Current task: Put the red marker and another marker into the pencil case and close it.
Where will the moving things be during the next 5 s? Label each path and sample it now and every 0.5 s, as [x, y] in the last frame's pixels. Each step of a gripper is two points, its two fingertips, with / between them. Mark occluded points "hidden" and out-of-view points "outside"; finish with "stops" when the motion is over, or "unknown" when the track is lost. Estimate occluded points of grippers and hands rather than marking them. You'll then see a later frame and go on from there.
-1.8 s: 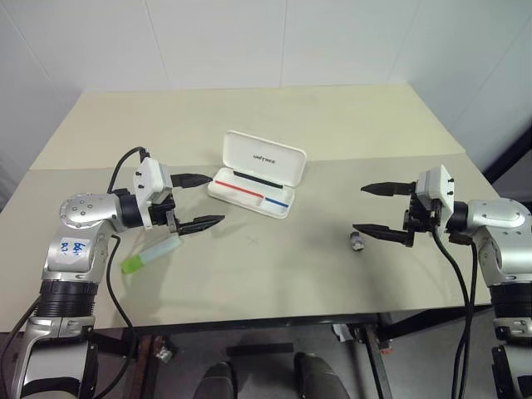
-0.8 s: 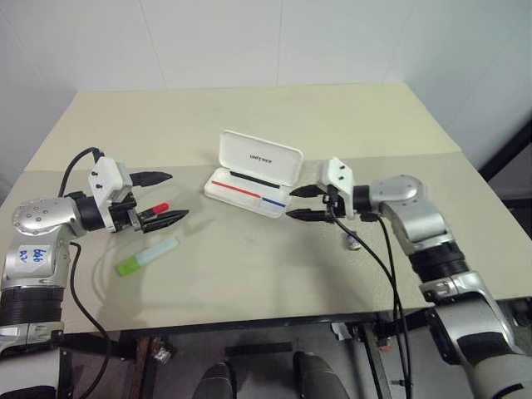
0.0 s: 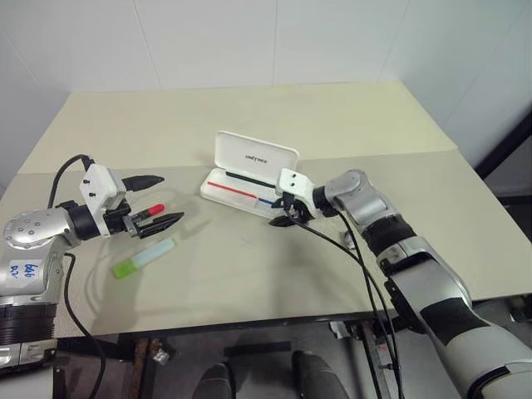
white pencil case: [250, 175] [241, 179] [254, 180] [273, 199] [276, 214] [272, 216] [271, 216] [271, 216] [275, 216] stops
left gripper: [165, 179]/[185, 214] [161, 179]/[182, 213] [164, 174]/[185, 208] [185, 191]/[198, 228] [201, 209]/[207, 249] [205, 211]/[210, 252] [202, 210]/[207, 251] [164, 203]/[173, 240] [123, 197]/[135, 228] [122, 204]/[132, 229] [129, 212]/[135, 225]
right gripper: [271, 206]/[269, 223] [265, 213]/[263, 221] [282, 217]/[281, 223] [304, 237]/[303, 243] [310, 248]/[308, 254] [301, 245]/[302, 256] [298, 233]/[302, 250] [305, 194]/[307, 230] [302, 171]/[299, 220] [303, 168]/[295, 217] [308, 165]/[298, 214]

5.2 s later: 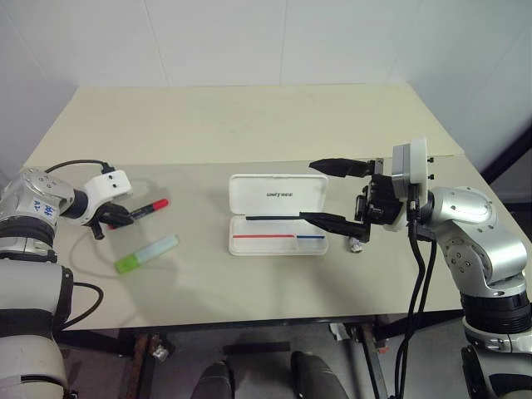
red-capped black marker: [139, 214] [145, 185] [226, 201] [271, 211] [282, 222] stops
green highlighter: [147, 255] [150, 254] [150, 254] [150, 254] hidden hidden [145, 255] [145, 255] [145, 256] [149, 253] [178, 239]
left gripper: [130, 214]/[134, 221] [133, 185]/[136, 194] [215, 198]/[217, 209] [260, 209]/[261, 219] [272, 213]/[273, 227] [282, 200]/[278, 228] [192, 205]/[194, 239] [131, 239]/[135, 273] [136, 251]/[141, 279] [141, 249]/[145, 266] [169, 234]/[171, 251]
right gripper: [309, 165]/[299, 214] [318, 167]/[308, 213] [348, 182]/[335, 221] [360, 187]/[343, 225] [364, 189]/[343, 227] [361, 184]/[341, 222] [335, 168]/[320, 210] [309, 168]/[301, 217] [295, 183]/[293, 236] [298, 186]/[294, 237] [310, 184]/[305, 233]

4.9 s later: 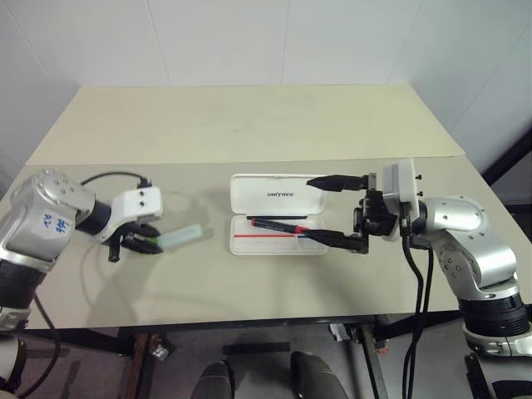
green highlighter: [170, 239] [210, 238] [250, 236] [262, 237] [266, 241] stops
small gray and white eraser: hidden hidden [357, 243] [357, 243] [357, 243] [357, 243] [357, 243] [357, 243] [356, 243] [354, 239] [327, 237]
left gripper: [160, 234]/[163, 251] [202, 232]/[203, 249] [243, 229]/[243, 247] [254, 227]/[253, 247] [258, 222]/[257, 250] [262, 217]/[260, 250] [248, 201]/[244, 239] [240, 200]/[235, 240] [236, 201]/[231, 241] [231, 201]/[226, 242] [226, 204]/[223, 246]
right gripper: [306, 183]/[302, 232] [326, 191]/[316, 236] [346, 199]/[331, 239] [352, 201]/[335, 239] [352, 199]/[335, 238] [352, 198]/[335, 236] [372, 206]/[346, 229] [375, 233]/[342, 250] [365, 236]/[335, 249] [360, 237]/[345, 242] [330, 234]/[324, 242]

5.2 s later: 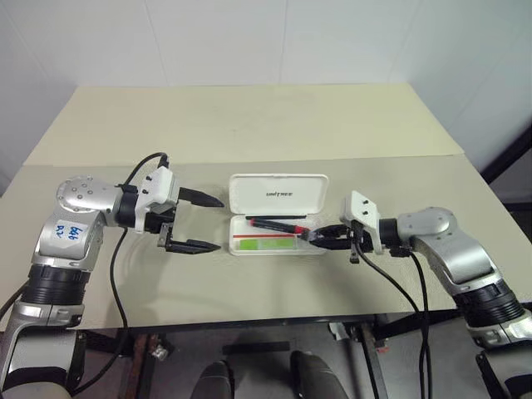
white pencil case: [278, 214] [278, 214] [278, 214] [278, 214] [278, 214] [279, 218] [280, 221] [281, 225] [282, 234] stops
left gripper: [224, 206]/[221, 248] [218, 207]/[216, 250] [217, 203]/[216, 246] [210, 200]/[210, 238] [193, 203]/[194, 221] [210, 199]/[211, 208] [231, 192]/[231, 199] [252, 189]/[251, 193] [267, 234]/[266, 237] [244, 213]/[244, 218] [223, 195]/[224, 200]
right gripper: [313, 232]/[309, 242] [310, 232]/[307, 247] [307, 216]/[305, 245] [330, 195]/[325, 232] [349, 177]/[338, 218] [350, 175]/[338, 215] [351, 174]/[337, 213] [352, 173]/[336, 211] stops

